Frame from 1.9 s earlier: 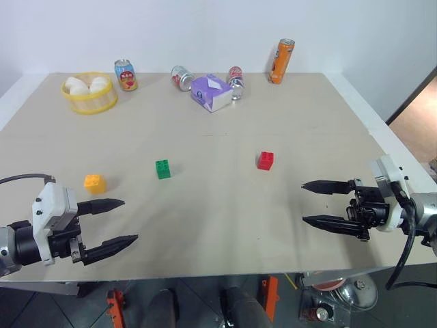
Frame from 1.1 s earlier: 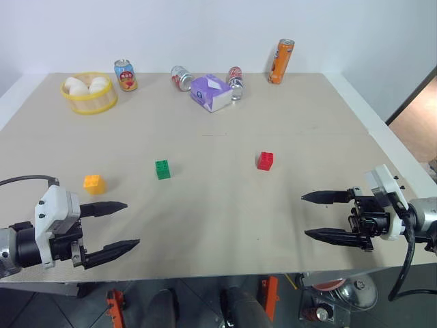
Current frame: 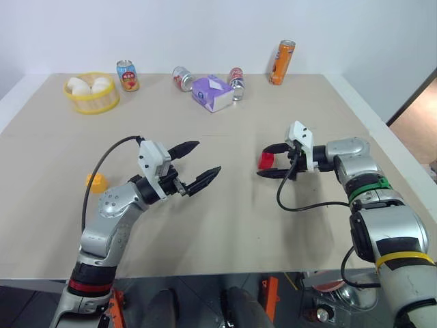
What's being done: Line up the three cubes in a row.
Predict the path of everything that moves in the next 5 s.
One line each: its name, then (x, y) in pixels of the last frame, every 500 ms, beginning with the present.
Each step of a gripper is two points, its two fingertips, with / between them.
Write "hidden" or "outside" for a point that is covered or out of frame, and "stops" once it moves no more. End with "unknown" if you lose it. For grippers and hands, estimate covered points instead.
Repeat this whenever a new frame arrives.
red cube: (266, 161) (266, 161) (266, 161) (261, 160) (247, 181) (247, 205) stops
green cube: hidden hidden hidden hidden (163, 169) (163, 169) (163, 169) (163, 169) (163, 169) (163, 171) (180, 184)
left gripper: (199, 142)/(221, 167) (204, 139)/(227, 164) (206, 135)/(229, 161) (203, 143)/(225, 171) (186, 178)/(196, 213) (188, 180)/(198, 215) (187, 177)/(197, 212) (178, 169)/(186, 198) (169, 161)/(176, 183) (166, 161)/(171, 177) (183, 174)/(186, 189)
right gripper: (262, 150)/(256, 173) (261, 144)/(253, 165) (263, 151)/(254, 170) (260, 150)/(255, 164) (245, 171)/(243, 188) (243, 195)/(243, 214) (240, 194)/(241, 216) (237, 178)/(236, 204) (234, 162)/(230, 193) (233, 155)/(228, 188) (242, 158)/(236, 190)

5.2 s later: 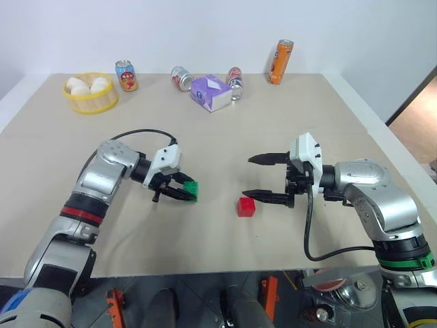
green cube: (190, 191) (203, 204) (202, 209) stops
yellow cube: hidden (96, 183) (96, 183) (96, 183) (96, 183) (96, 183) (96, 183) (97, 182) (125, 187) (160, 203) (158, 207)
left gripper: (195, 182)/(197, 198) (207, 195)/(210, 210) (206, 198)/(209, 217) (202, 193)/(206, 220) (159, 167)/(171, 192) (86, 166)/(115, 174) (81, 180)/(113, 178) (85, 179)/(114, 179) (119, 186)/(134, 190) (160, 198)/(166, 213) (160, 199)/(164, 219)
right gripper: (247, 160)/(242, 192) (250, 157)/(242, 189) (249, 159)/(242, 191) (246, 162)/(242, 195) (237, 154)/(234, 189) (216, 145)/(212, 179) (205, 149)/(205, 181) (206, 150)/(205, 182) (217, 157)/(217, 189) (235, 169)/(235, 203) (242, 171)/(241, 205)

